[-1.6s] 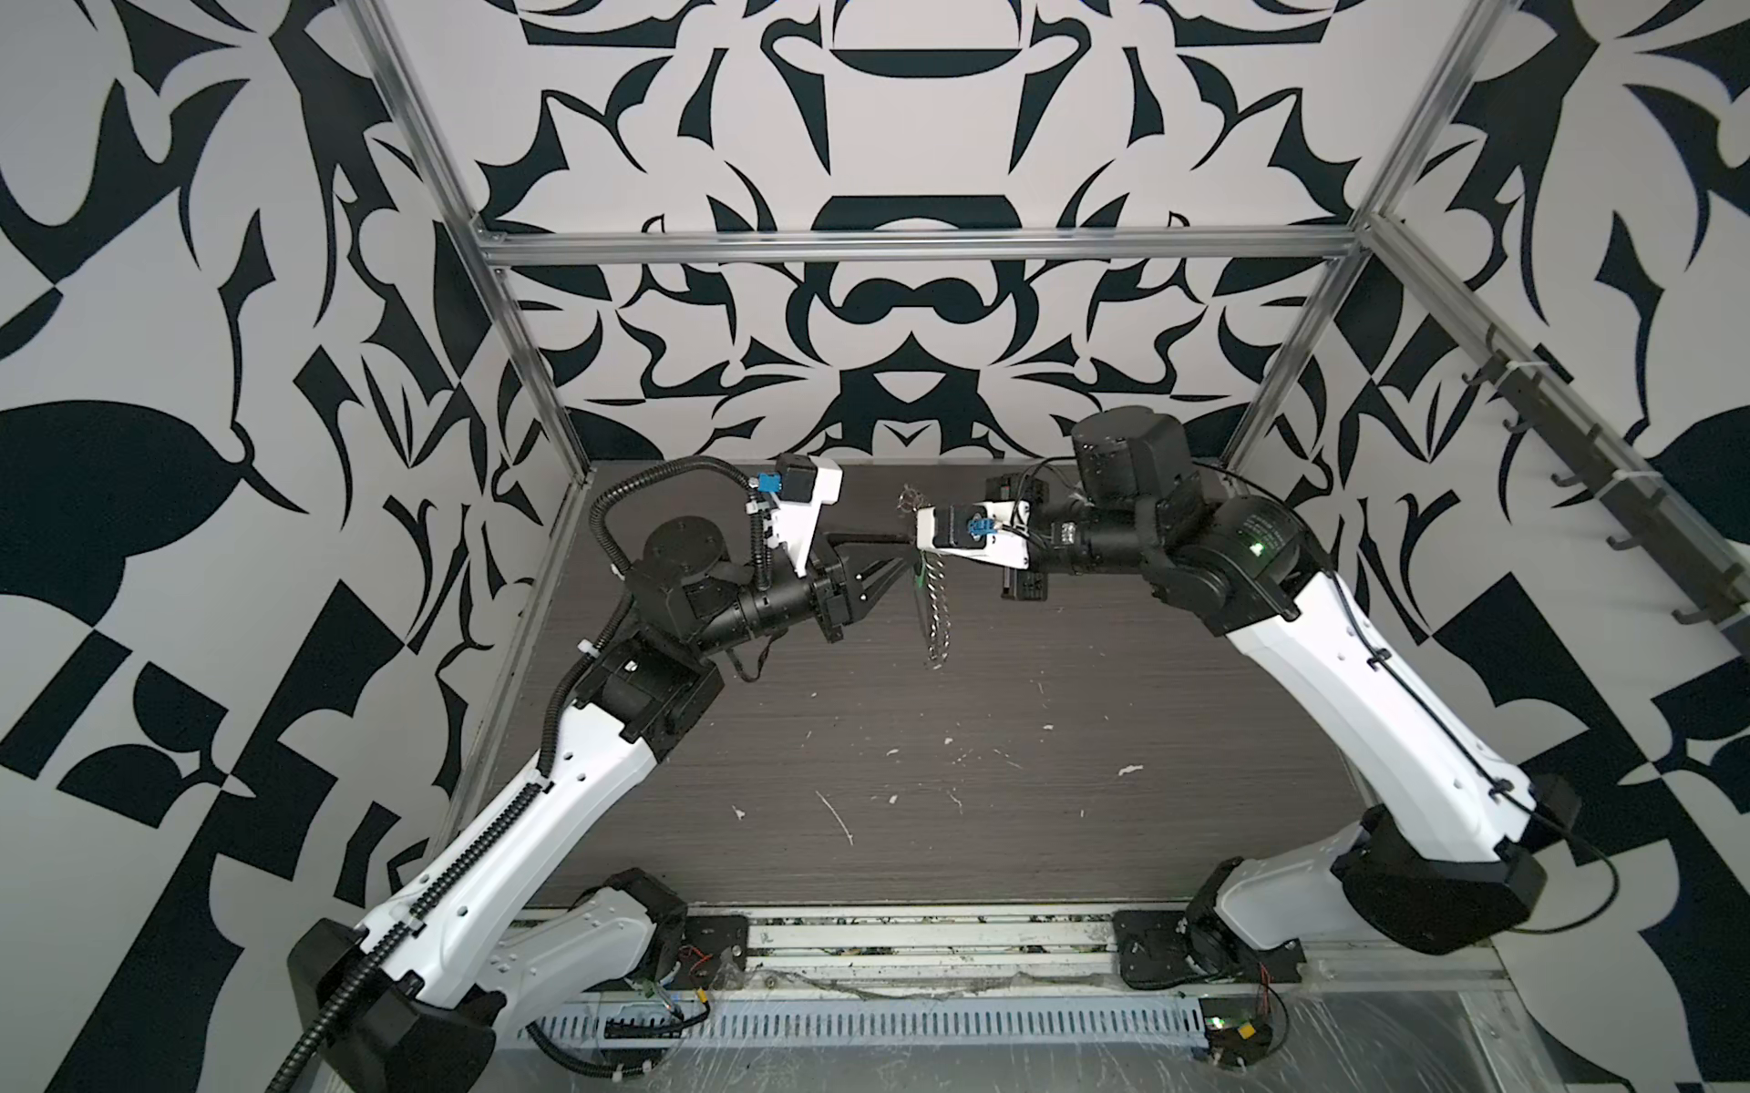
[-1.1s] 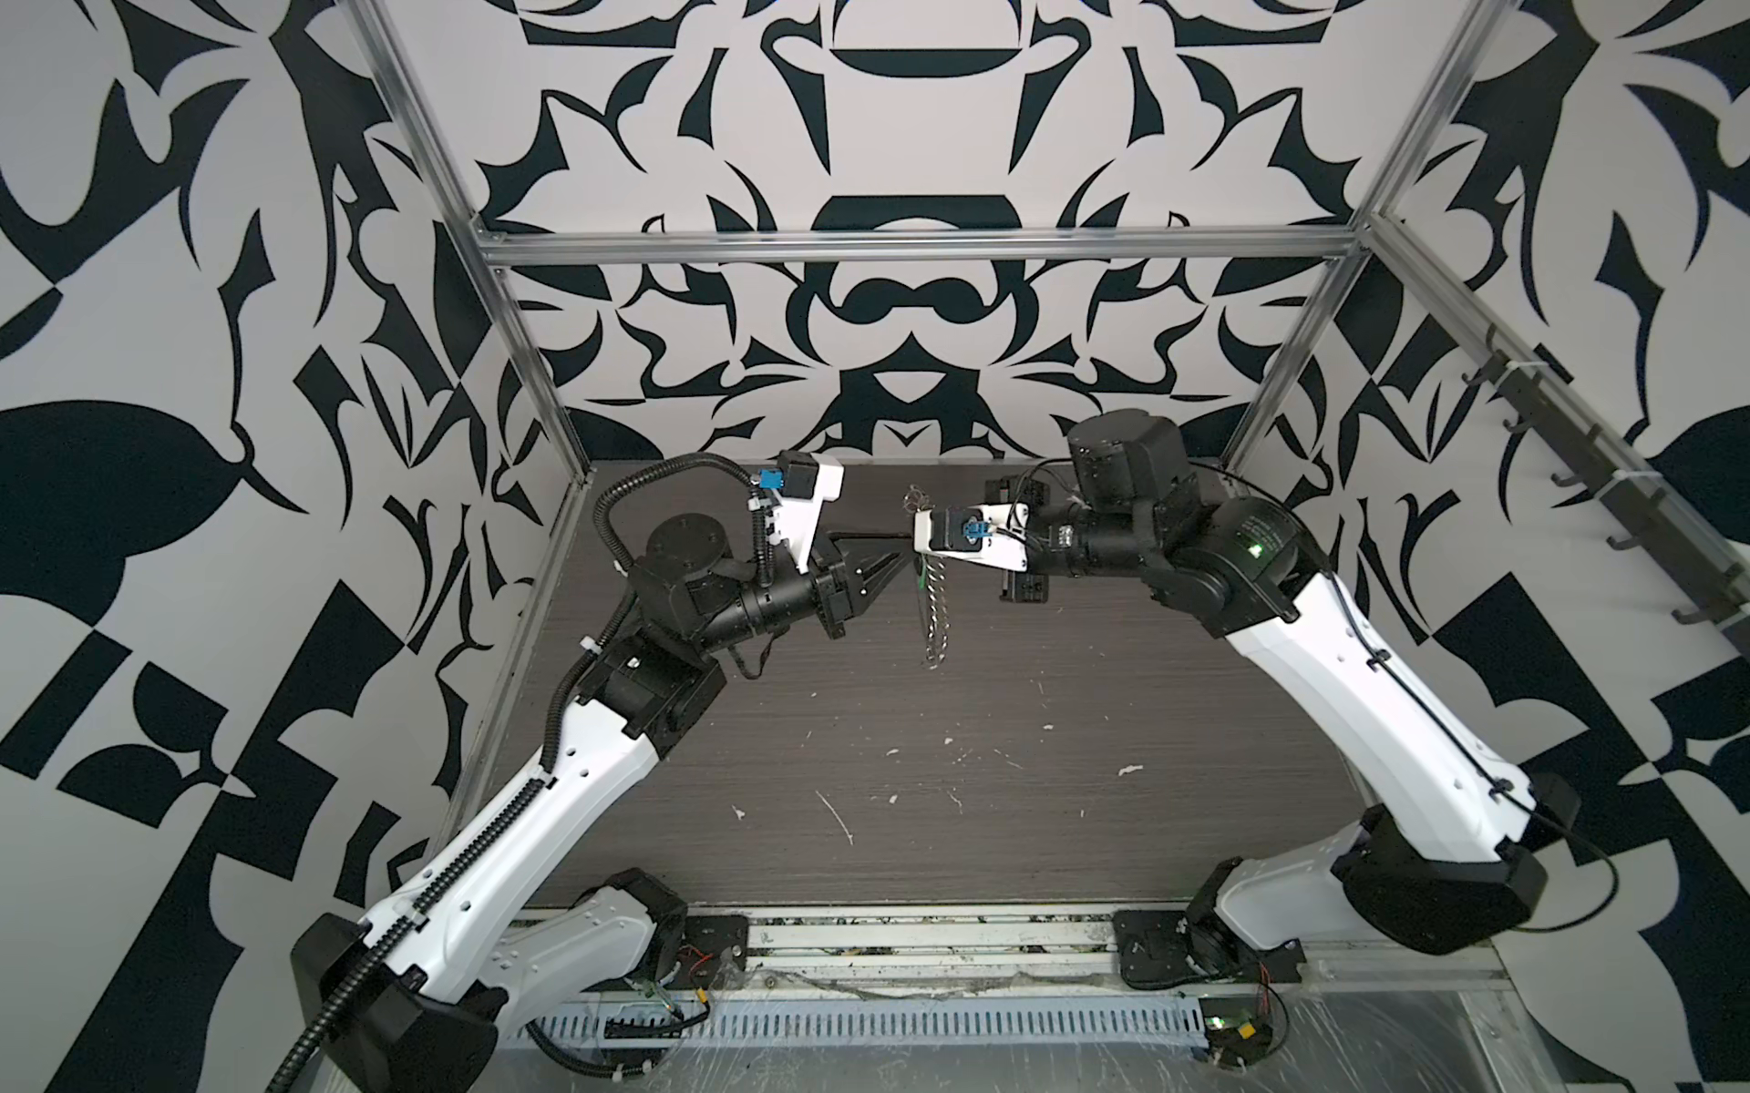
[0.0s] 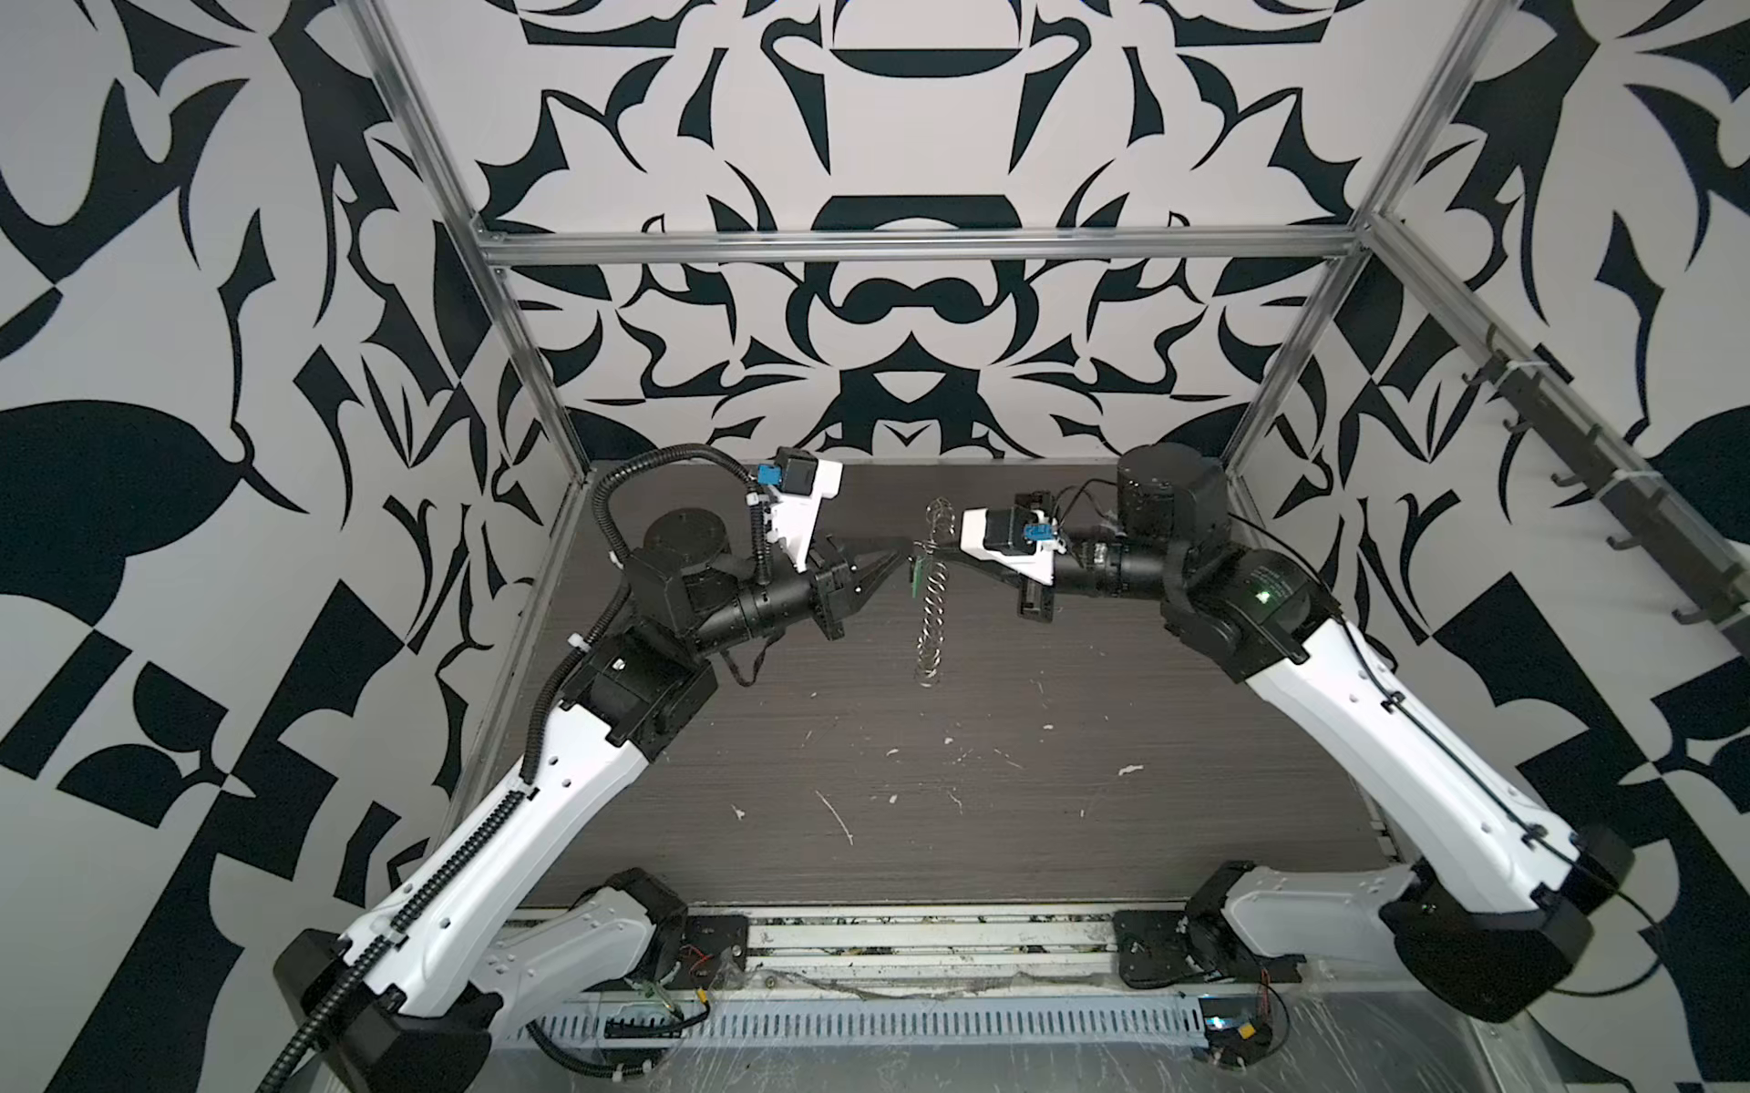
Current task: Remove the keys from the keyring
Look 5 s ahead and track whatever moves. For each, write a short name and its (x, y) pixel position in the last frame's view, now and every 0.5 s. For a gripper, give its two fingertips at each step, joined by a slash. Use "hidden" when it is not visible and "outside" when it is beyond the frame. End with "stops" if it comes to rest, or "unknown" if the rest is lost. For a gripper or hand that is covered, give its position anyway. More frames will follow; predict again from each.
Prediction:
green-headed key: (916, 571) (920, 569) (922, 567) (923, 564) (921, 566) (921, 568) (912, 562) (906, 550) stops

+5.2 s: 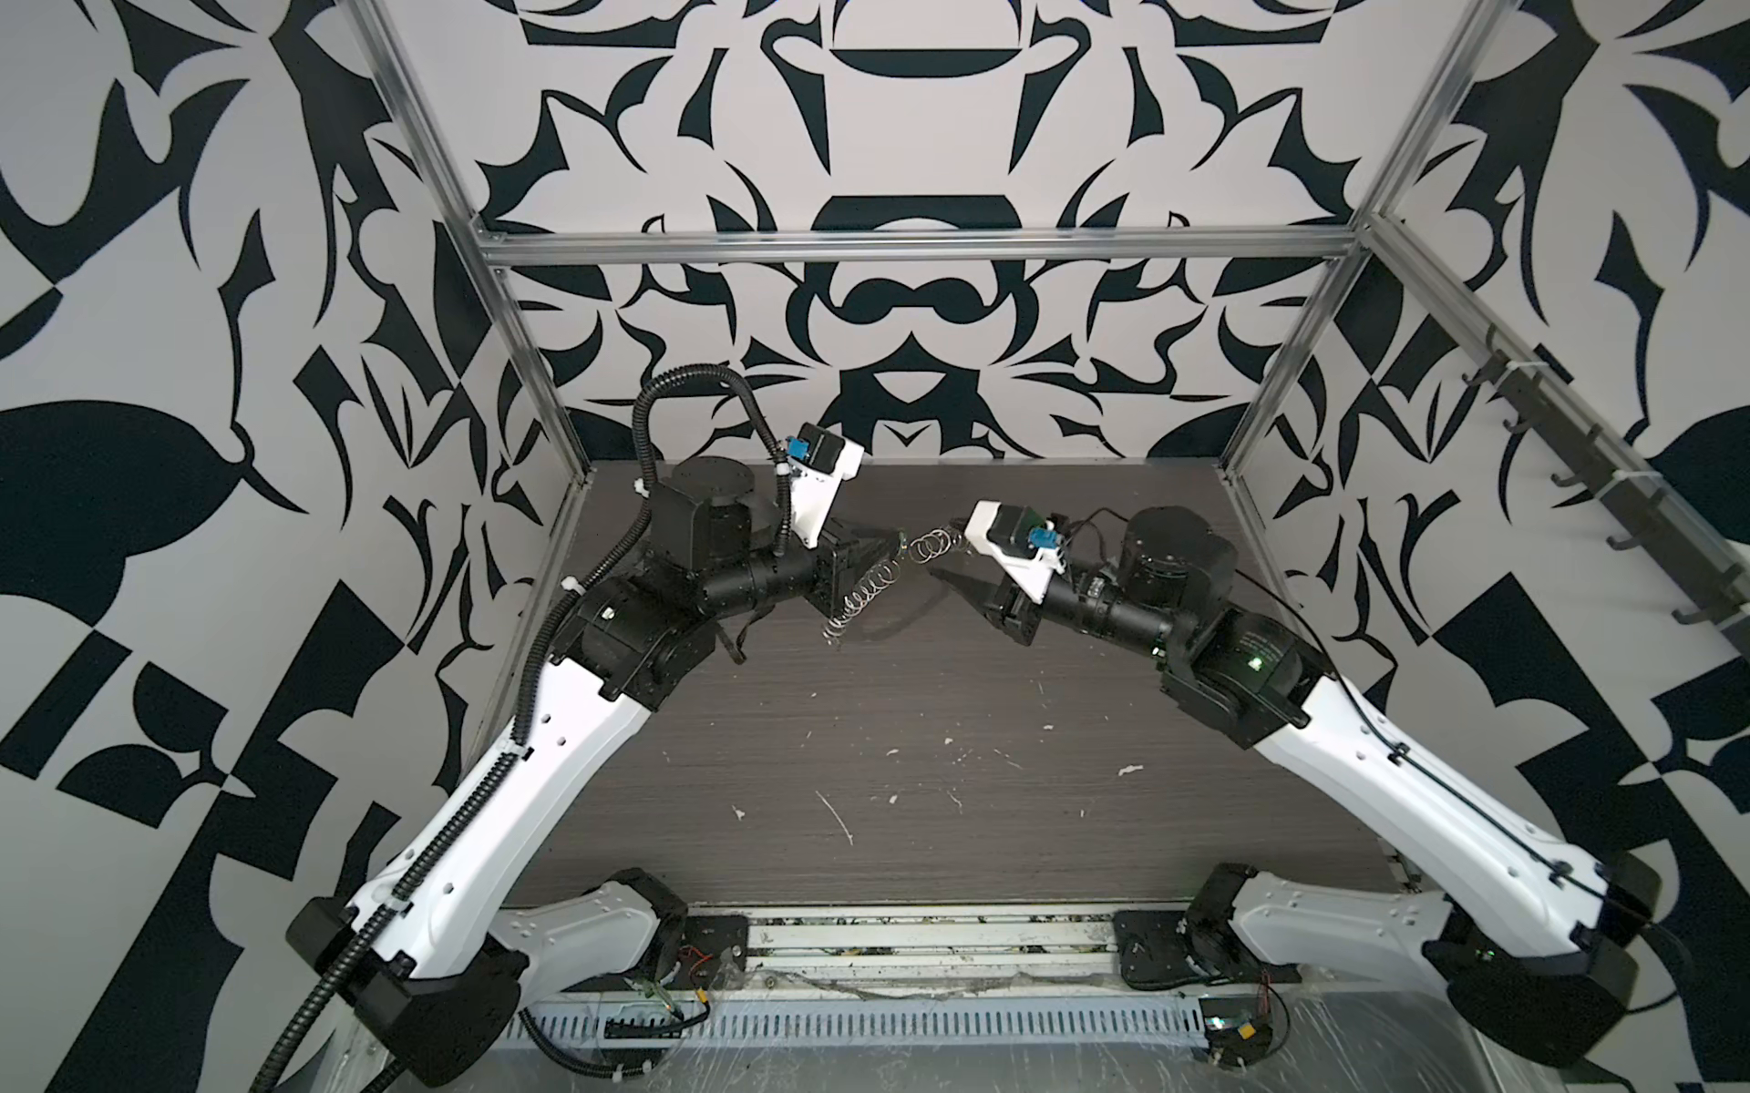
right gripper: (949, 527)/(927, 568) (911, 541)/(897, 566) (908, 543)/(900, 556) (908, 540)/(904, 549) (914, 541)/(913, 548) (923, 541)/(923, 547) (927, 531)/(927, 539) stops

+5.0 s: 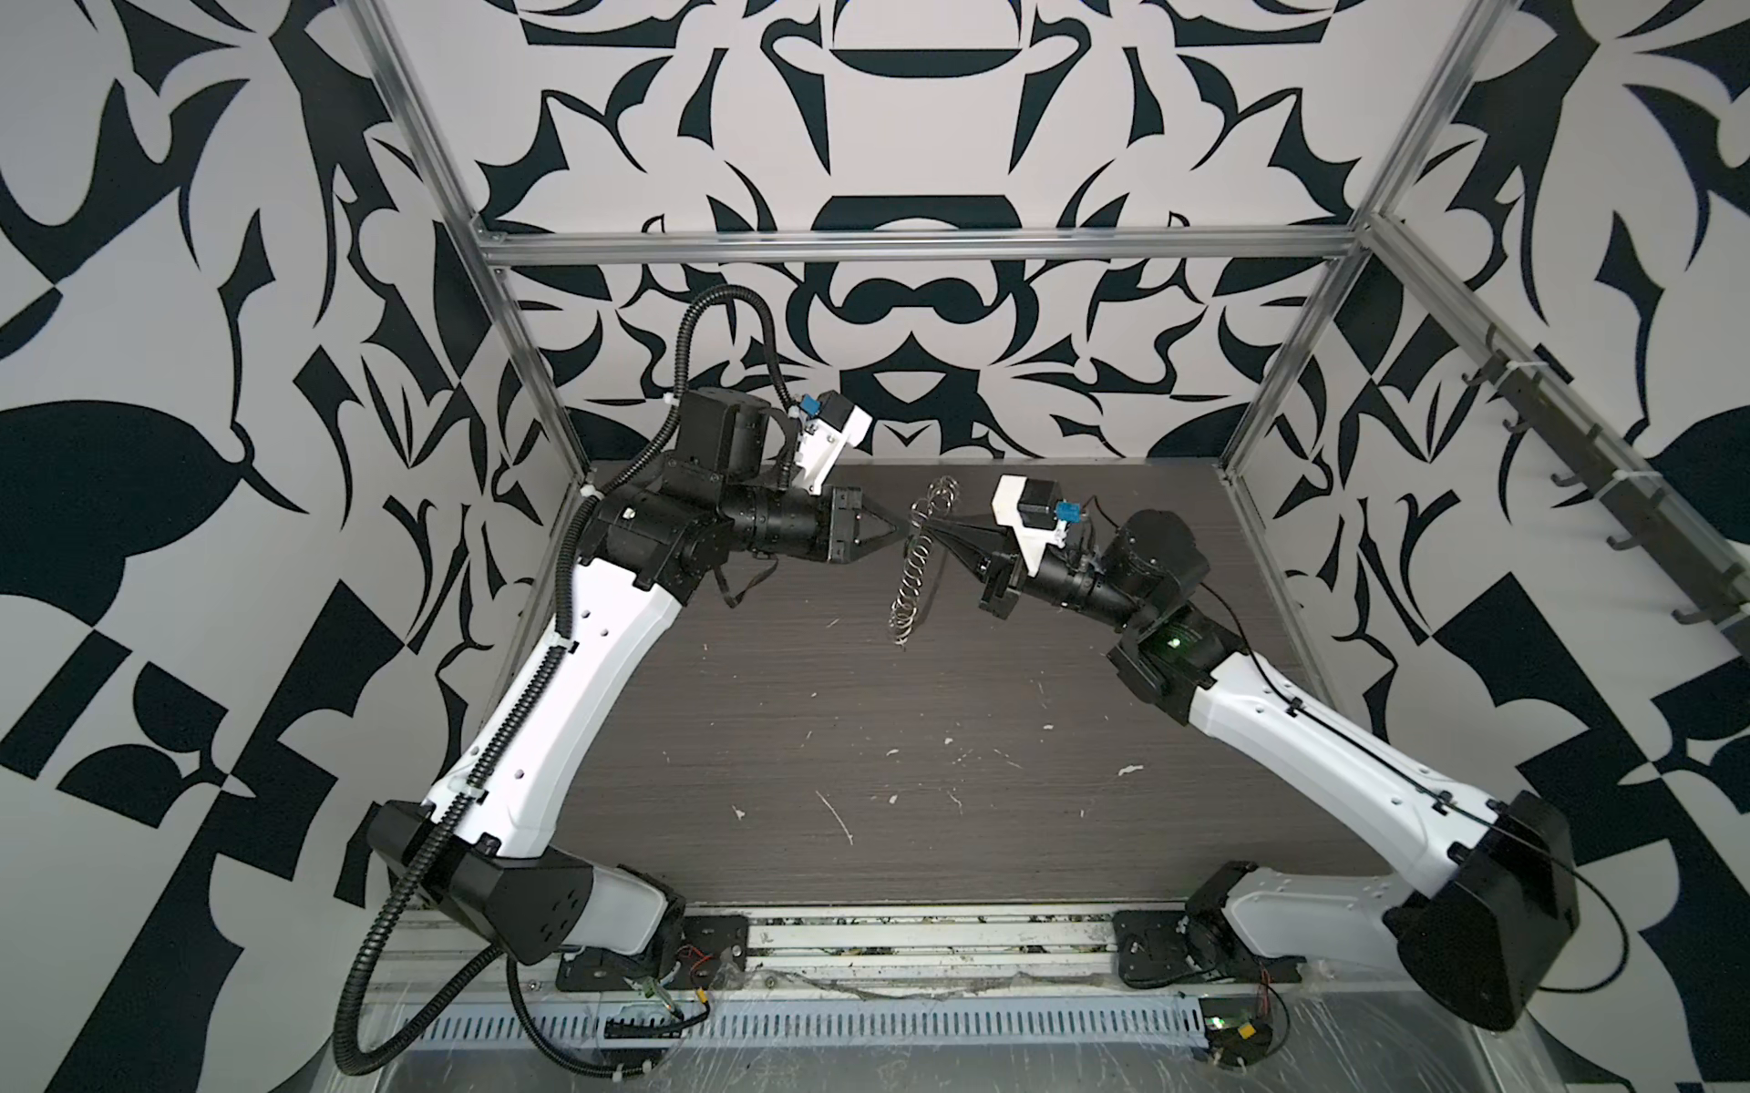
metal ring plate with small keyrings: (919, 557) (922, 560) (917, 556) (889, 568) (847, 554) (856, 552) (850, 560) (855, 565) (859, 568) (859, 562) (851, 550)
green-headed key: (911, 536) (916, 555) (912, 544) (895, 541) (856, 531) stops
left gripper: (908, 522)/(908, 530) (891, 519)/(891, 541) (893, 516)/(900, 531) (891, 525)/(891, 533) (859, 514)/(859, 522) stops
right gripper: (922, 519)/(922, 527) (922, 516)/(922, 522) (919, 514)/(918, 520) (919, 539)/(916, 548) (918, 541)/(913, 555) (913, 527)/(897, 557) (880, 525)/(859, 566) (876, 525)/(860, 552) (872, 524)/(862, 539) (870, 522)/(865, 530) (876, 522)/(874, 530)

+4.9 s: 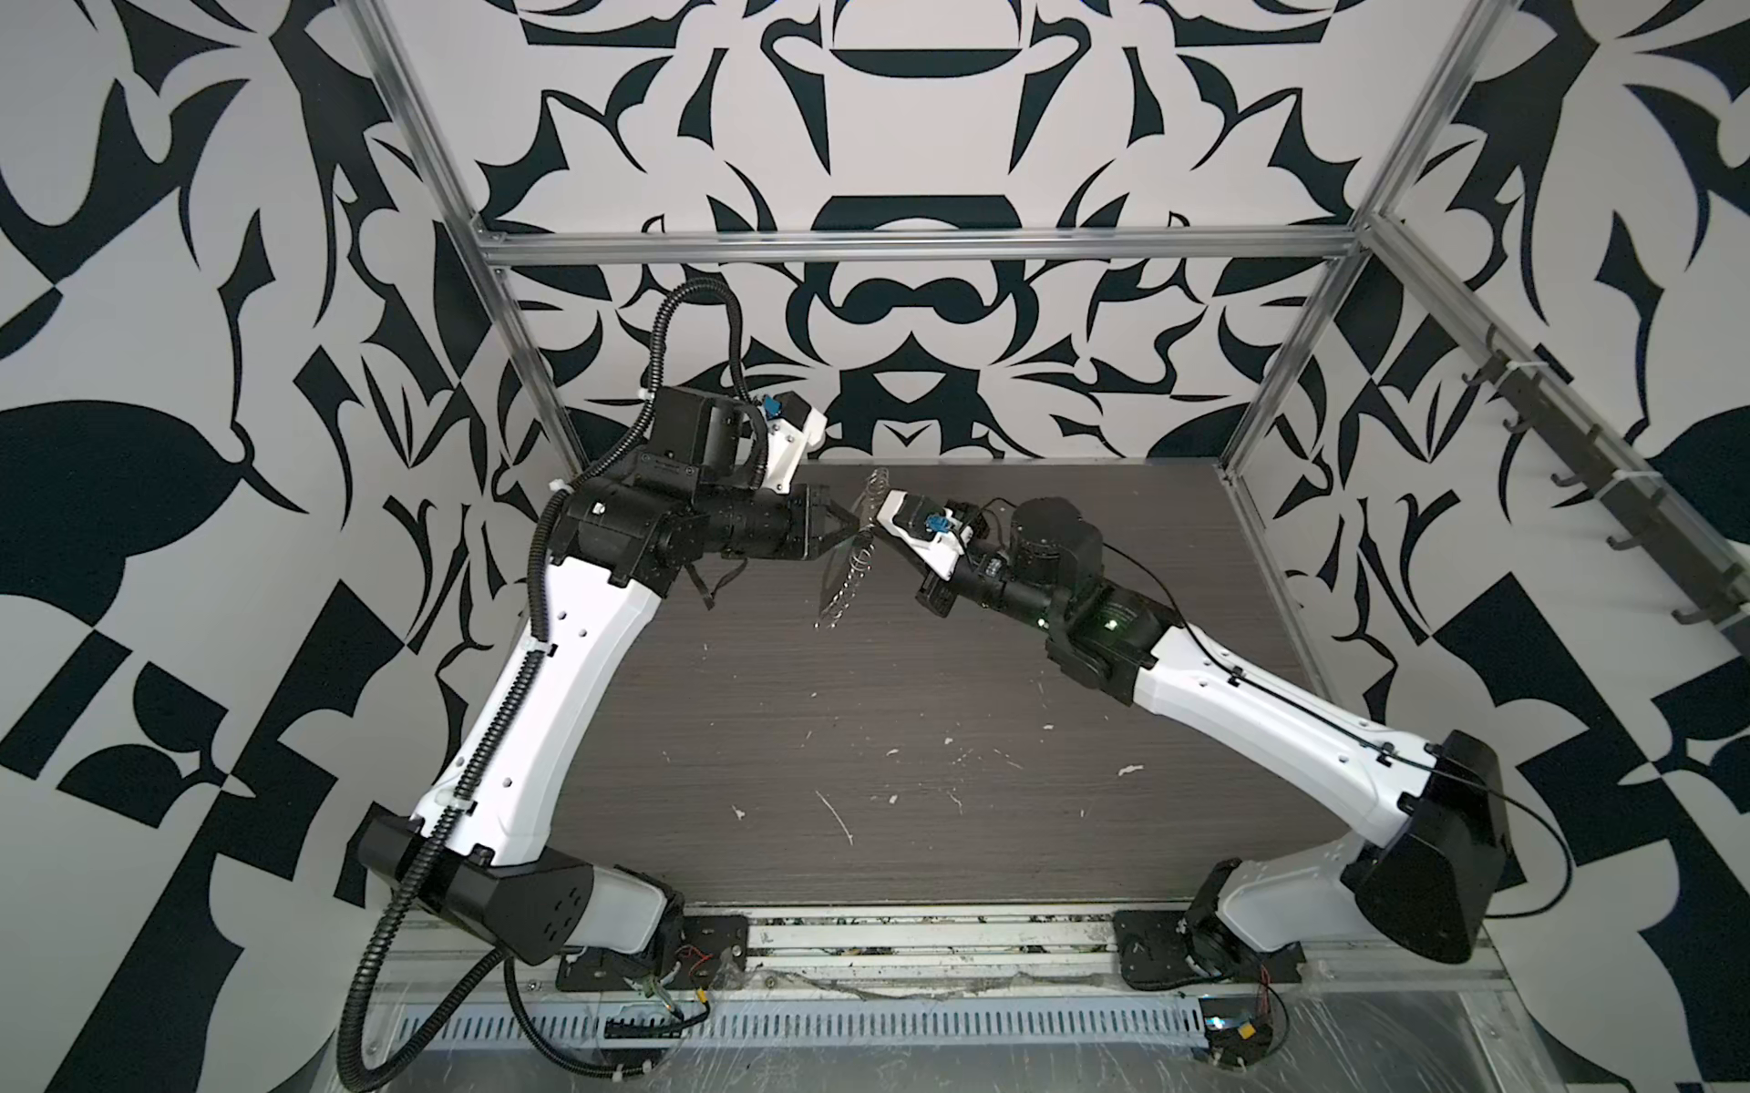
green-headed key: (859, 536) (861, 541) (864, 516) (859, 513) (849, 531) (853, 540) (857, 550) (864, 568) (856, 568) stops
left gripper: (859, 519)/(859, 527) (861, 519)/(861, 530) (859, 508)/(859, 516) (854, 492)/(854, 502) (849, 501)/(850, 516) (851, 525)/(856, 542) (855, 543)/(862, 562) (867, 541)/(864, 560) (870, 544)/(867, 555) (855, 530)/(853, 541) (853, 536)/(850, 548)

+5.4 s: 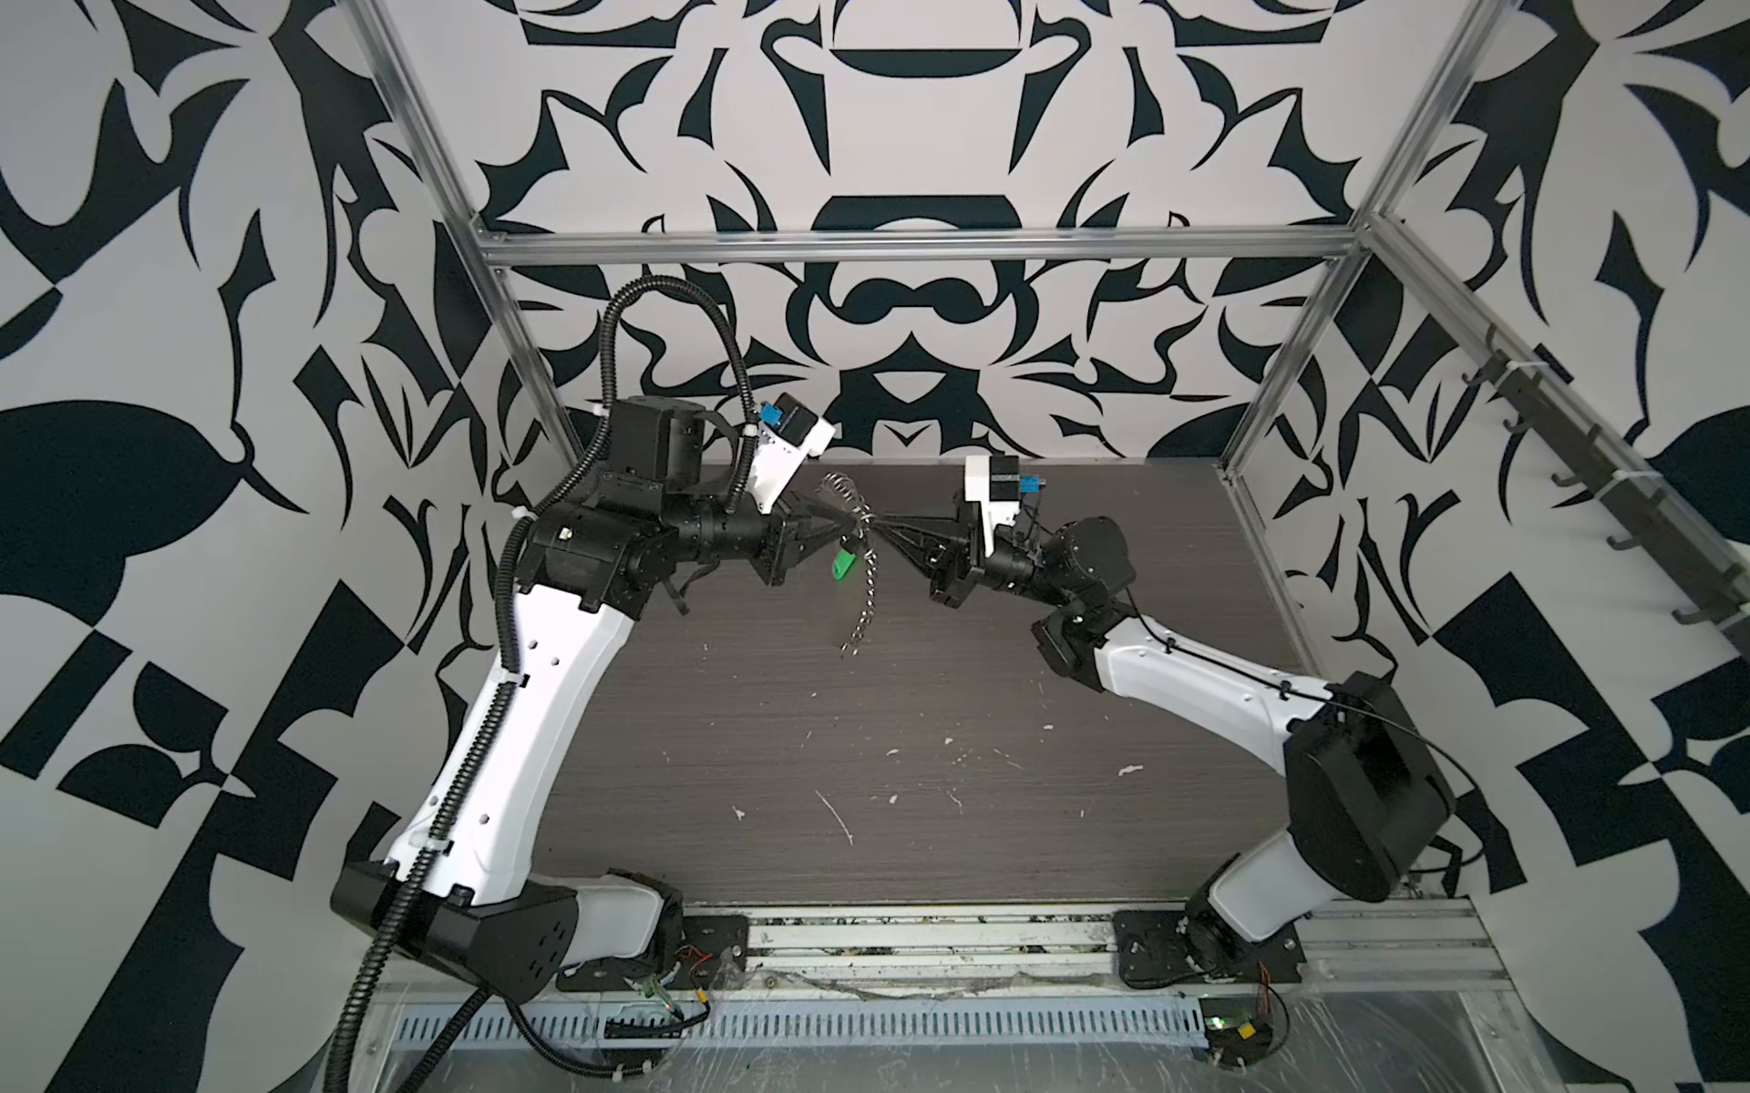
metal ring plate with small keyrings: (837, 560) (854, 555) (872, 550) (886, 548) (886, 558) stops
green-headed key: (845, 560) (859, 553) (872, 546) (883, 543) (881, 553) (894, 555) (886, 544) stops
left gripper: (853, 516)/(848, 530) (836, 507)/(833, 519) (820, 497)/(818, 509) (814, 498)/(816, 512) (851, 545)/(865, 573) (883, 557)/(897, 585) (883, 549)/(883, 557) (856, 555)/(878, 596) (879, 543)/(891, 566) (887, 537)/(895, 551) (885, 535)/(893, 547)
right gripper: (870, 519)/(870, 525) (884, 518)/(884, 524) (899, 517)/(899, 523) stops

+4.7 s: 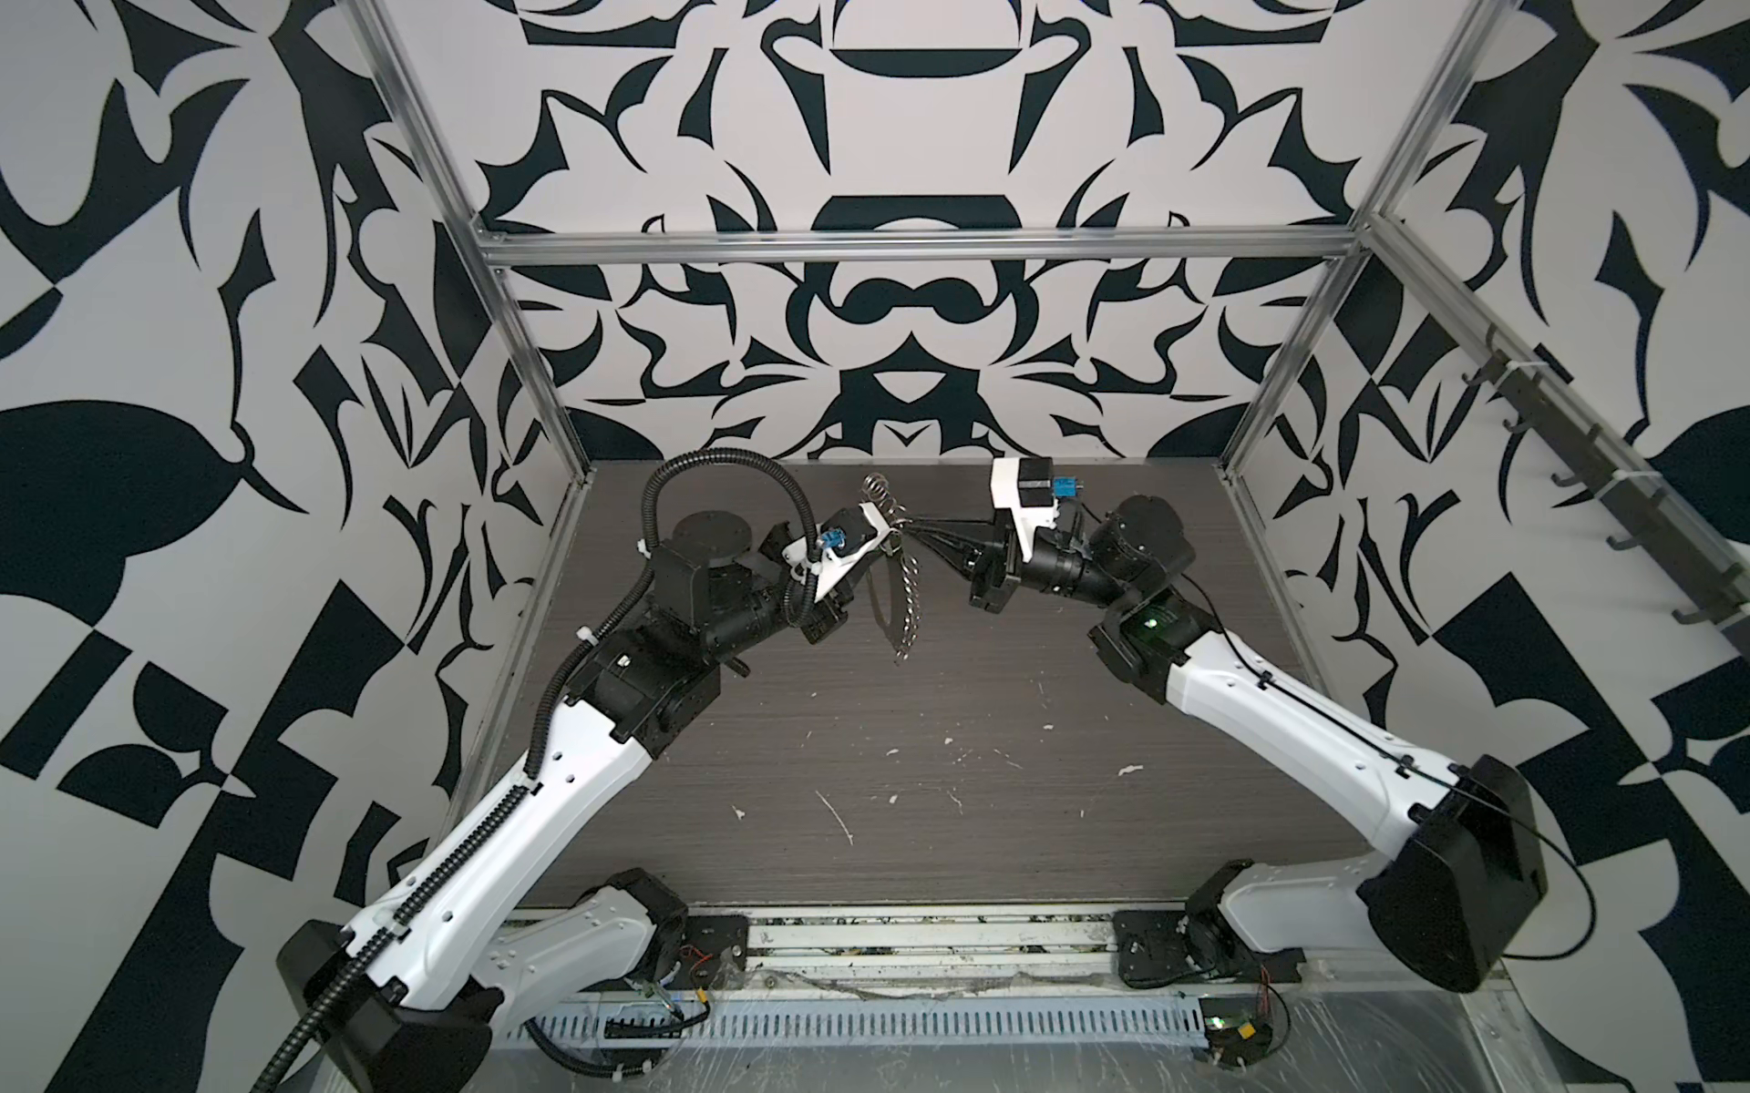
metal ring plate with small keyrings: (891, 566) (888, 566) (887, 565) (892, 563) (911, 555) (904, 534) (874, 510) (873, 547) stops
green-headed key: (891, 541) (890, 540) (889, 538) (889, 536) hidden hidden (856, 538) (868, 541) (886, 539) (851, 526) (856, 533)
left gripper: (886, 536)/(894, 549) (884, 534)/(893, 546) (883, 533)/(891, 544) (883, 533)/(891, 544) (891, 518)/(898, 527) (880, 518)/(885, 526) (852, 534)/(855, 543) (860, 548)/(863, 554) (879, 539)/(882, 548) (838, 532)/(841, 540) (842, 541)/(845, 546)

